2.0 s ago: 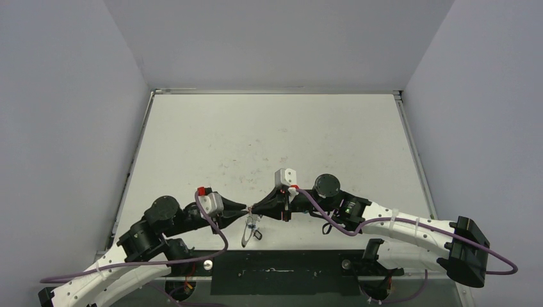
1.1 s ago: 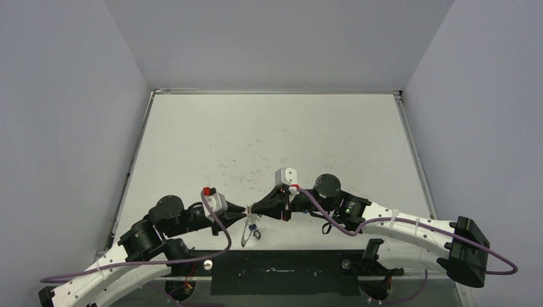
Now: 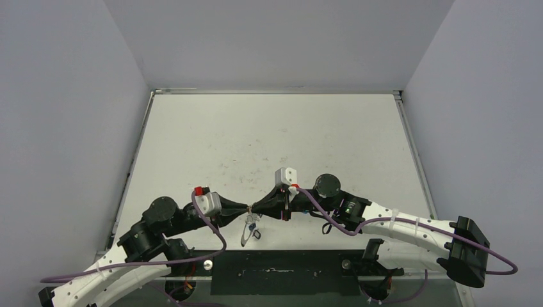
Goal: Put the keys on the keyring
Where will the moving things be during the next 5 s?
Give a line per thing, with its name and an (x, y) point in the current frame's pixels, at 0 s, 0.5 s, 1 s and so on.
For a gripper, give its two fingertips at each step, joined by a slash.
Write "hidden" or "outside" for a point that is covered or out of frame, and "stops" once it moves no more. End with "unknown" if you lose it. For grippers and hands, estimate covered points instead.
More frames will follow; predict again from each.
large metal keyring plate: (249, 229) (249, 229) (251, 228) (253, 225) (248, 214) (251, 202) (250, 197) (250, 197) (248, 198) (245, 200) (243, 200)
key with red tag: (249, 209) (250, 209) (251, 209) hidden hidden (249, 171) stops
key with blue tag: (252, 226) (252, 226) (251, 226) (253, 224) (248, 211) (239, 187) (235, 183) stops
second key with black tag: (258, 218) (258, 218) (262, 217) hidden (263, 205) (265, 185) stops
silver key with blue label tag: (300, 209) (300, 209) (300, 209) (300, 209) (299, 208) (297, 206) (297, 206) (297, 206) (289, 208) (275, 212) (271, 213)
robot's left gripper: (248, 205)/(249, 208) (248, 208)/(248, 210) (250, 208)/(251, 210) (249, 206)/(250, 210) (220, 188)/(238, 208) (219, 190)/(243, 202) (218, 194)/(244, 198) (218, 211)/(241, 204) (218, 210)/(236, 199) (217, 211)/(235, 202) (222, 208)/(238, 202)
robot's right gripper: (251, 209)/(251, 207) (252, 210)/(252, 207) (252, 209)/(252, 207) (252, 209)/(252, 207) (252, 190)/(253, 188) (246, 180)/(259, 166) (273, 168)/(296, 154) (276, 198)/(296, 191) (253, 210)/(262, 206) (260, 206)/(274, 203) (277, 210)/(285, 208)

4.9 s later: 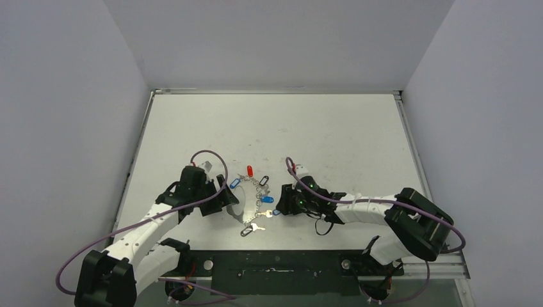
silver key with blue label tag: (271, 213) hidden (283, 210) hidden hidden hidden hidden hidden hidden hidden (297, 208)
robot's left gripper: (221, 208)/(237, 201) (224, 206)/(239, 200) (232, 204)/(246, 201) (242, 205)/(251, 204) (247, 207)/(253, 207) (246, 210)/(251, 210) (244, 208)/(248, 208) (242, 209)/(247, 209) stops
robot's right gripper: (277, 208)/(285, 206) (264, 211)/(276, 203) (285, 209)/(286, 208) (283, 205)/(298, 197) (257, 210)/(265, 206) (254, 210)/(257, 209) (254, 215)/(257, 213) (253, 215)/(256, 214) (250, 213)/(254, 211) (252, 214)/(257, 211) (251, 217)/(252, 217)

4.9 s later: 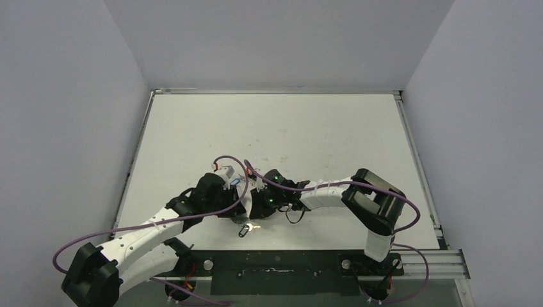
large metal keyring plate: (242, 200) (243, 200) (248, 196) (248, 198) (260, 213) (256, 221) (252, 225) (248, 226) (251, 227) (256, 227) (259, 225)
key with black tag: (249, 230) (249, 230) (249, 229) (241, 216) (265, 224) (260, 227) (254, 233) (249, 233) (254, 232) (267, 225) (275, 220)
key with red tag: (249, 173) (249, 173) (254, 172) (259, 180) (257, 193) (248, 205) (252, 212) (253, 215) (250, 219) (246, 226) (241, 230)
key with blue tag: (236, 181) (236, 181) (239, 180) (247, 182) (250, 197) (246, 215) (245, 218) (246, 219) (247, 223) (248, 233) (247, 239)
robot's left gripper: (238, 210)/(244, 210) (235, 215)/(241, 215) (239, 211)/(244, 211) (238, 201)/(245, 202) (240, 193)/(246, 199) (245, 198)/(249, 205) (250, 205)/(251, 208) (249, 205)/(251, 210) (248, 203)/(250, 210) (252, 206)/(253, 212) (251, 208)/(252, 210)
robot's right gripper: (251, 217)/(252, 217) (253, 215)/(254, 215) (256, 210)/(257, 209) (252, 200)/(252, 199) (253, 201)/(254, 199) (251, 205)/(251, 203) (250, 207)/(250, 205) (251, 208)/(251, 206) stops

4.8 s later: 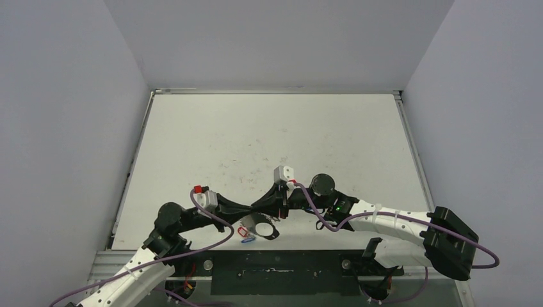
large metal keyring plate: (260, 226) (258, 223) (255, 221) (253, 223) (256, 226) (254, 224) stops
key with black tag: (275, 220) hidden hidden hidden (266, 224) (266, 225) (264, 224) (260, 220) hidden (260, 219) (259, 217)
key with red tag: (243, 232) (237, 227) (231, 225) (229, 226) (233, 230) (236, 228) (237, 226) (239, 223) (230, 231) (235, 230) (237, 228)
key with blue tag: (249, 239) (244, 238) (239, 236) (226, 233) (245, 237) (245, 237) (245, 235) (243, 231) (234, 240) (242, 234) (247, 226)
robot's left gripper: (252, 208)/(252, 210) (248, 206)/(249, 207) (246, 208)/(247, 210) (247, 212)/(247, 214) (247, 213)/(248, 215) (240, 204)/(243, 212) (237, 201)/(242, 209) (241, 198)/(244, 205) (246, 202)/(246, 204) (245, 204)/(245, 206) (243, 206)/(244, 208)
robot's right gripper: (251, 209)/(251, 207) (255, 214)/(256, 197) (255, 207)/(254, 197) (252, 214)/(250, 204) (247, 213)/(247, 210) (247, 210)/(246, 208) (248, 205)/(249, 203) (246, 202)/(246, 200) (245, 202)/(246, 200) (246, 205)/(246, 202) (247, 207)/(248, 195)

